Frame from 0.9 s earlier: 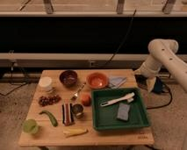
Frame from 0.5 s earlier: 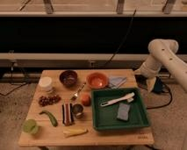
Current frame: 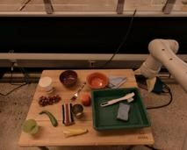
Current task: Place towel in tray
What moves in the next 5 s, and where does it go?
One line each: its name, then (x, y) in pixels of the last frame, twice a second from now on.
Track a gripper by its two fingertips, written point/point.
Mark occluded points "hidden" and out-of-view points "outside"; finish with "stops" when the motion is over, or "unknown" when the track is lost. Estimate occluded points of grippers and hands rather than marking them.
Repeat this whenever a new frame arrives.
robot's right gripper: (147, 93)/(132, 79) (147, 93)/(132, 79) (147, 93)/(132, 79) (148, 92)/(132, 79) (139, 90)/(124, 78) (127, 86)/(115, 74) (123, 83)/(112, 72) (122, 85)/(110, 75) (122, 88)/(110, 79) (119, 88)/(113, 84) (116, 86)/(116, 85)

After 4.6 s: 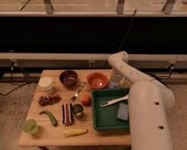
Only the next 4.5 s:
light blue towel: (116, 82) (116, 79) (116, 76) (117, 73) (122, 85) (123, 96) (121, 107) (117, 110) (115, 112) (112, 114)
robot's right gripper: (118, 87)/(114, 84) (116, 86)/(116, 85) (116, 79)/(115, 78) (116, 75)/(115, 75) (121, 85)/(120, 85) (123, 97)/(122, 96) (120, 106)/(119, 105) (122, 112)/(109, 108) (124, 113)/(104, 106) (124, 112)/(104, 105)

